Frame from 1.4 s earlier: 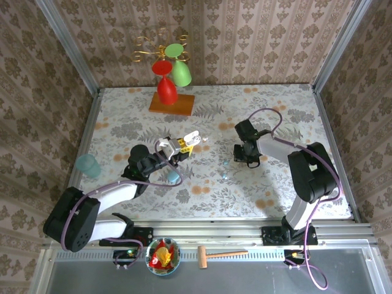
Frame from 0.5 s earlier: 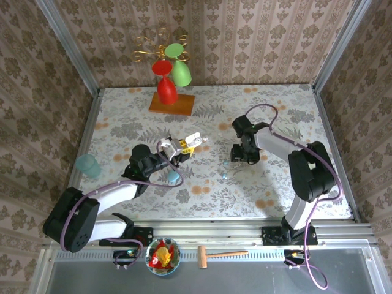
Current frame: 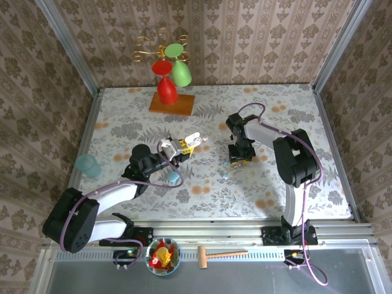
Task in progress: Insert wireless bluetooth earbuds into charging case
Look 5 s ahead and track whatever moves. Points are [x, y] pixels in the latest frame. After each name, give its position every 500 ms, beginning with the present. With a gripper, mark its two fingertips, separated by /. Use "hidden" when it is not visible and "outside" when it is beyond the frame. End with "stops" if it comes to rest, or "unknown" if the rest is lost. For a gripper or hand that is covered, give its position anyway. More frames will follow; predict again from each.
white earbud: [235, 165] [237, 167] [239, 170] [240, 171] [235, 172] [230, 174] [230, 174] [231, 174] [232, 171] [233, 168] [233, 168]
right gripper: [234, 162]/[238, 165] [236, 165]/[239, 167] [237, 167]/[241, 170] [238, 169]/[242, 172] [234, 170]/[238, 173] [229, 168]/[233, 172] [229, 169]/[233, 172] [230, 171]/[233, 173] [231, 168]/[234, 171] [230, 164]/[233, 167] [230, 164]/[233, 167]

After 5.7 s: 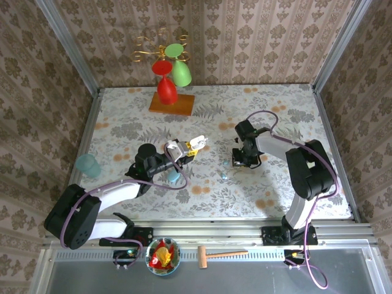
white earbud: [235, 167] [232, 178] [239, 173] [239, 173] [239, 173] hidden [234, 175] stops
right gripper: [235, 164]/[238, 167] [228, 175]/[232, 178] [238, 170]/[241, 172] [239, 170]/[242, 172] [232, 164]/[235, 167] [235, 177]/[238, 180] [233, 176]/[236, 179] [231, 174]/[235, 175] [231, 176]/[235, 176] stops

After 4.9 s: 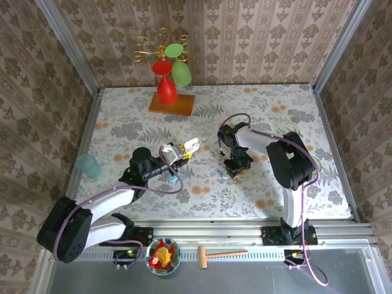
white charging case: [192, 145] [192, 145] [195, 144] [199, 144] [202, 141] [205, 140] hidden hidden hidden hidden [205, 142]
left gripper: [187, 145]/[193, 152] [187, 145]/[193, 152] [191, 144]/[196, 151] [194, 143]/[200, 150] [198, 140]/[203, 148] [201, 138]/[206, 146] [201, 137]/[206, 145] [200, 136]/[205, 144] [200, 135]/[205, 143] [200, 137]/[205, 145] [200, 139]/[206, 147]
right gripper: [233, 176]/[237, 176] [235, 176]/[239, 175] [234, 162]/[236, 163] [230, 150]/[232, 152] [217, 142]/[218, 146] [205, 136]/[207, 141] [204, 136]/[205, 140] [202, 135]/[203, 139] [201, 134]/[201, 138] [203, 134]/[204, 138] [206, 133]/[207, 137]

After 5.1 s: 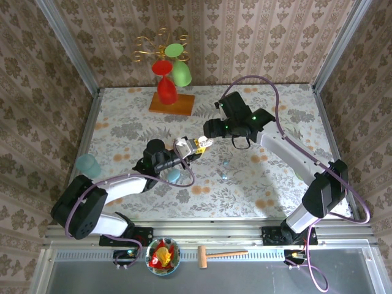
white charging case: [205, 142] [205, 148] [206, 154] [206, 157] [208, 156] hidden hidden hidden hidden hidden hidden
left gripper: [200, 140]/[206, 148] [201, 145]/[205, 153] [201, 150]/[204, 158] [202, 152]/[205, 161] [203, 145]/[207, 163] [191, 136]/[205, 158] [184, 135]/[202, 156] [184, 137]/[197, 156] [185, 139]/[191, 157] [185, 141]/[186, 158] [189, 141]/[192, 155]
right gripper: [206, 133]/[208, 137] [211, 144]/[211, 148] [215, 155]/[215, 159] [209, 156]/[209, 162] [210, 154]/[211, 160] [227, 136]/[228, 141] [234, 128]/[237, 134] [233, 132]/[235, 138] [230, 138]/[233, 144] [231, 140]/[232, 146] [234, 138]/[235, 144]

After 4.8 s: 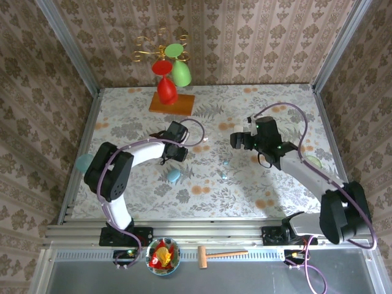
white charging case: hidden hidden hidden [211, 151] [207, 138] [201, 133] [197, 134] stops
left gripper: [183, 142]/[184, 158] [197, 138]/[203, 151] [204, 142]/[209, 157] [205, 140]/[211, 157] [198, 131]/[206, 150] [194, 127]/[204, 145] [193, 128]/[202, 141] [192, 129]/[201, 140] [191, 130]/[200, 141] stops
right gripper: [233, 139]/[235, 145] [235, 135]/[236, 142] [221, 145]/[224, 152] [212, 146]/[216, 153] [209, 134]/[213, 142] [204, 129]/[208, 138] [200, 130]/[203, 139] [202, 128]/[208, 136] [209, 129]/[205, 141] [212, 130]/[200, 144] [212, 128]/[200, 141]

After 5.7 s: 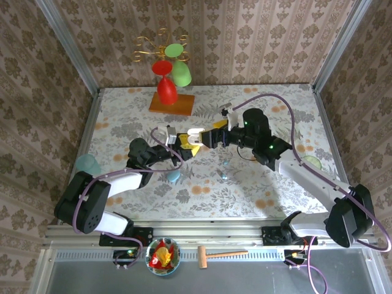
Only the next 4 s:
white charging case: [196, 137] [193, 136] [190, 135] [187, 135] stops
left gripper: [190, 134]/[200, 145] [188, 134]/[197, 145] [185, 133]/[195, 144] [182, 133]/[192, 143] stops
right gripper: [212, 125]/[199, 137] [213, 125]/[204, 135] [213, 125]/[208, 132] [214, 124]/[213, 130] [216, 126]/[215, 132] [217, 128]/[216, 133] [217, 132]/[216, 137] [215, 138]/[213, 142] [213, 144]/[211, 147]

